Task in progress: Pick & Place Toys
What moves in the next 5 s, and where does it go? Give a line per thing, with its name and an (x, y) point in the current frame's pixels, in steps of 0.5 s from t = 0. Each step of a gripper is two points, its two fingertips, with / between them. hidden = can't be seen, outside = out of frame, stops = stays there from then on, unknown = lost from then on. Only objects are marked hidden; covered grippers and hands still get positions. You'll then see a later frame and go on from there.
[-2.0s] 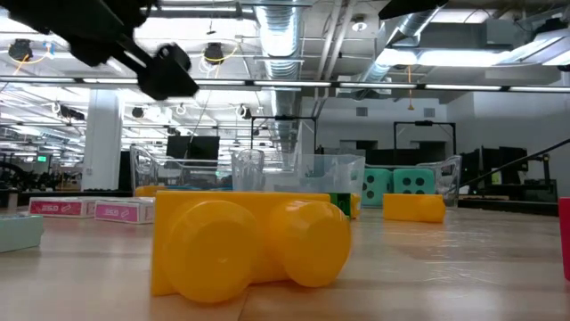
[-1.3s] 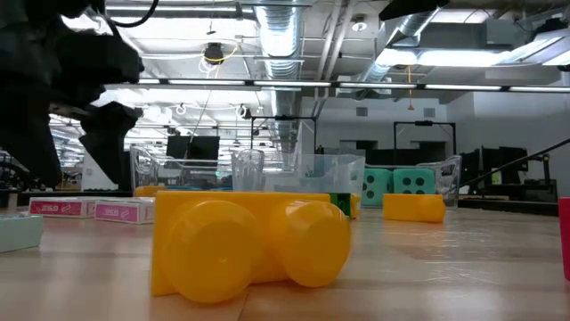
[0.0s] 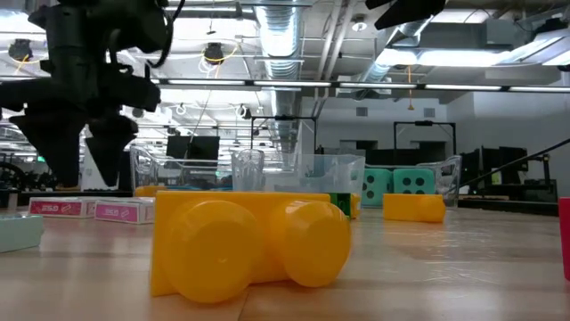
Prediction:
robot's left gripper: (111, 187)/(70, 187) (121, 187)/(73, 191) (117, 188)/(76, 190) (124, 185)/(79, 191) (124, 187)/(77, 193) (111, 191)/(95, 189) (72, 196)/(116, 189) (44, 221)/(86, 227) (71, 202)/(94, 200) (86, 194)/(98, 191) (94, 198)/(119, 196)

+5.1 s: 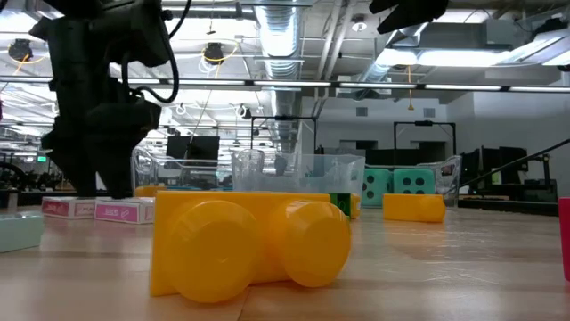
red playing card box: (78, 208) (78, 209) (62, 208) (52, 207) (52, 207) (54, 207) (62, 191) (98, 113) (150, 50) (213, 35) (281, 18)
robot's left gripper: (91, 203)/(118, 202) (86, 207)/(112, 204) (59, 196)/(78, 198) (69, 196)/(90, 195) (64, 204)/(85, 204) (50, 217)/(66, 225) (53, 218)/(66, 225) (108, 157)/(109, 134) (170, 73)/(145, 19) (247, 57)/(224, 4) (306, 32)/outside
robot's right gripper: (370, 12)/(378, 32) (370, 12)/(378, 32) (370, 12)/(378, 32) (371, 13)/(378, 32) (371, 13)/(378, 32) (371, 13)/(378, 32) (371, 13)/(378, 32) (371, 13)/(377, 30) (337, 10)/(325, 16) outside outside

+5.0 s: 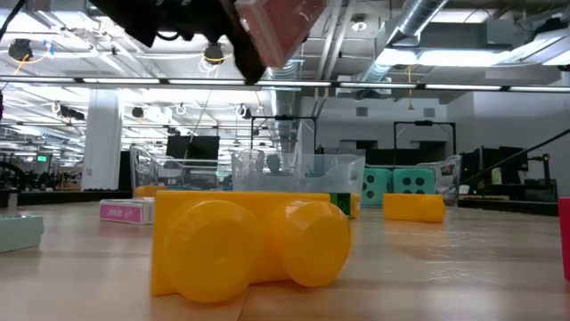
red playing card box: (281, 18) (281, 3) (281, 3) (273, 2) (279, 43) (303, 100) (307, 139) (308, 159) (321, 168) (335, 173) (328, 172)
robot's left gripper: (306, 32)/outside (310, 8)/outside (310, 8)/outside (307, 14)/outside (234, 48)/(218, 6) (204, 101)/(211, 77) (211, 43)/(217, 13) (204, 20)/outside (203, 17)/outside outside outside
robot's right gripper: outside outside outside outside (287, 40)/(286, 43) (308, 102)/(312, 105) (312, 128)/(317, 130) (307, 154)/(312, 156) (322, 159)/(329, 162) (332, 165)/(340, 167) (326, 161)/(334, 165)

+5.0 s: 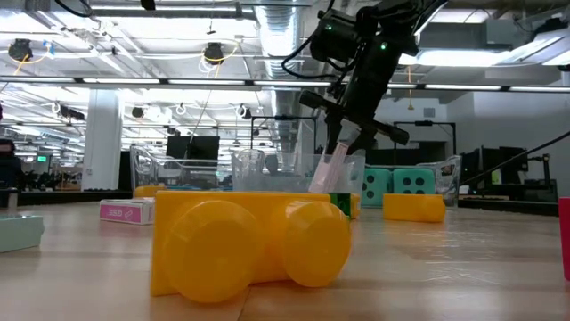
robot's left gripper: outside outside outside outside outside outside outside (173, 21)/(167, 2) outside outside outside
robot's right gripper: (326, 161)/(334, 165) (325, 160)/(337, 165) (325, 156)/(337, 161) (322, 124)/(333, 127) (316, 107)/(327, 110) (316, 93)/(327, 94) (333, 37)/(347, 42) (341, 41)/(364, 47) (350, 39)/(373, 43) (350, 38)/(374, 43) (356, 38)/(378, 39)

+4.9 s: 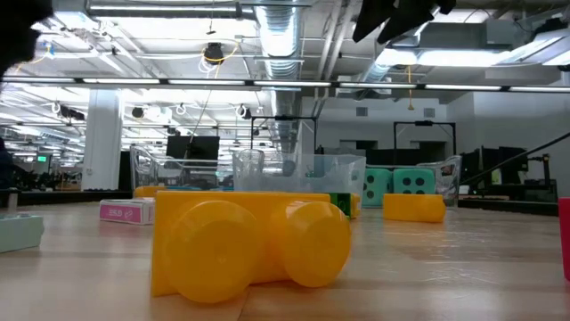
robot's right gripper: (355, 40)/(377, 42) (367, 22)/(387, 23) (370, 13)/(390, 13) stops

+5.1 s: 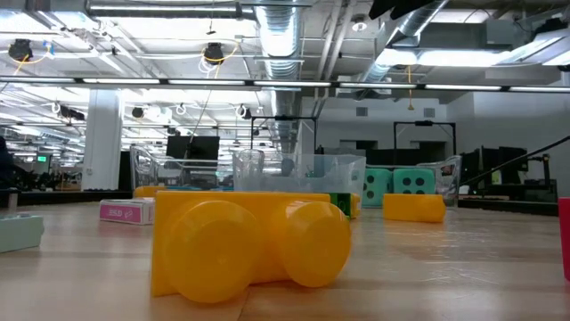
pale pink box: hidden hidden (119, 109) (236, 90) (278, 86) (299, 112) (315, 144) (313, 189) stops
robot's left gripper: outside outside (115, 133)/(120, 128) (221, 121)/(223, 119) (267, 132)/(269, 134) (291, 156)/(291, 161) (295, 148)/(295, 159) (293, 134)/(294, 148) (271, 50)/(276, 42) outside (85, 27)/outside
robot's right gripper: (371, 17)/(390, 18) (383, 25)/(403, 24) (395, 31)/(416, 28) stops

